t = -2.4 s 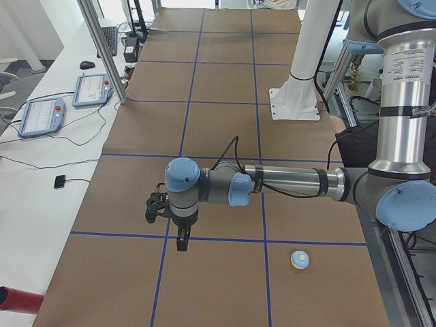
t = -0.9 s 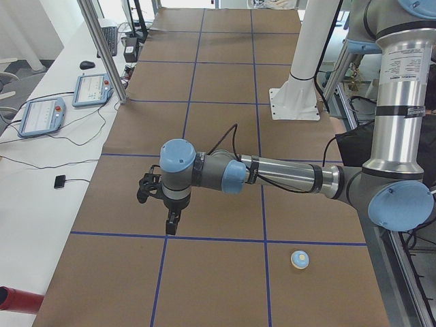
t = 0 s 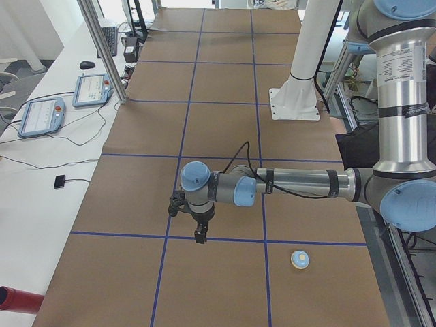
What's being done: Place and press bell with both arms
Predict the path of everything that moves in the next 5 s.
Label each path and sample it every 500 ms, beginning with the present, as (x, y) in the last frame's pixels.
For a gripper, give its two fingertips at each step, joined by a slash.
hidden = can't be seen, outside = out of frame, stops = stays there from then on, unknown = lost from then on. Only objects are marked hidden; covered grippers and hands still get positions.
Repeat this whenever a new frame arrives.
blue and cream bell: (300, 260) (300, 260) (300, 260) (300, 260) (300, 260) (300, 260) (300, 260) (300, 260) (300, 260) (294, 244) (287, 225)
robot's left gripper: (204, 240)/(210, 218) (246, 255)/(249, 232) (280, 263)/(281, 240) (292, 262)/(293, 239) (298, 263)/(299, 241) (297, 270)/(298, 247) (294, 271)/(296, 248) (295, 271)/(297, 249) (297, 269)/(298, 252) (295, 262)/(296, 247) (289, 235)/(290, 221)

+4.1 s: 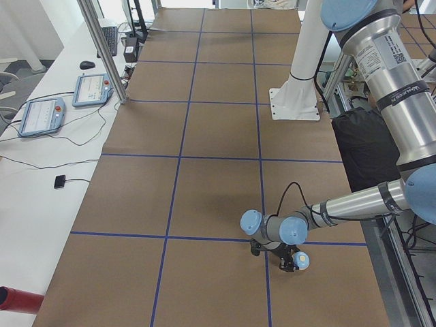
blue and cream bell: (300, 260) (293, 242) (286, 223) (273, 203) (244, 176) (223, 151) (211, 127) (198, 103) (199, 101) stops
robot's left gripper: (297, 268)/(298, 252) (295, 260)/(296, 245) (288, 232)/(289, 218) (266, 208)/(267, 196) (238, 181)/(239, 171) (214, 157)/(216, 147) (196, 129)/(197, 121) (195, 107)/(196, 100) (198, 100)/(197, 94) (198, 102)/(197, 96) (200, 104)/(199, 97)

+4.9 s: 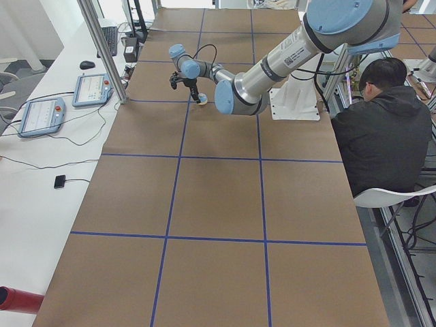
robot's left gripper: (199, 103)/(199, 97) (200, 104)/(199, 95) (192, 97)/(191, 86) (184, 104)/(185, 92) (171, 139)/(177, 125) (161, 176)/(171, 159) (173, 227)/(184, 204) (189, 241)/(198, 217) stops
robot's right gripper: (214, 6)/outside (214, 6)/outside (212, 4)/outside (208, 2)/outside (207, 3)/outside (201, 11)/(200, 7) (194, 26)/(193, 22) (196, 52)/(195, 46) (197, 84)/(196, 77) (202, 93)/(202, 91) (200, 96)/(200, 96)

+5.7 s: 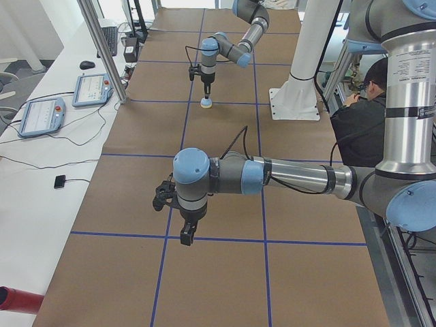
robot's left gripper: (190, 241)/(199, 217) (190, 241)/(199, 216) (190, 241)/(199, 216) (190, 241)/(199, 217) (194, 242)/(201, 216) (197, 235)/(201, 209) (195, 239)/(199, 213) (198, 248)/(202, 223) (201, 244)/(204, 218) (201, 235)/(206, 209) (201, 232)/(205, 207)
robot's right gripper: (201, 96)/(201, 96) (201, 96)/(201, 96) (201, 95)/(201, 95) (196, 87)/(196, 86) (187, 62)/(188, 57) (183, 30)/(182, 24) (194, 11)/(191, 5) (209, 4)/outside (213, 2)/outside stops

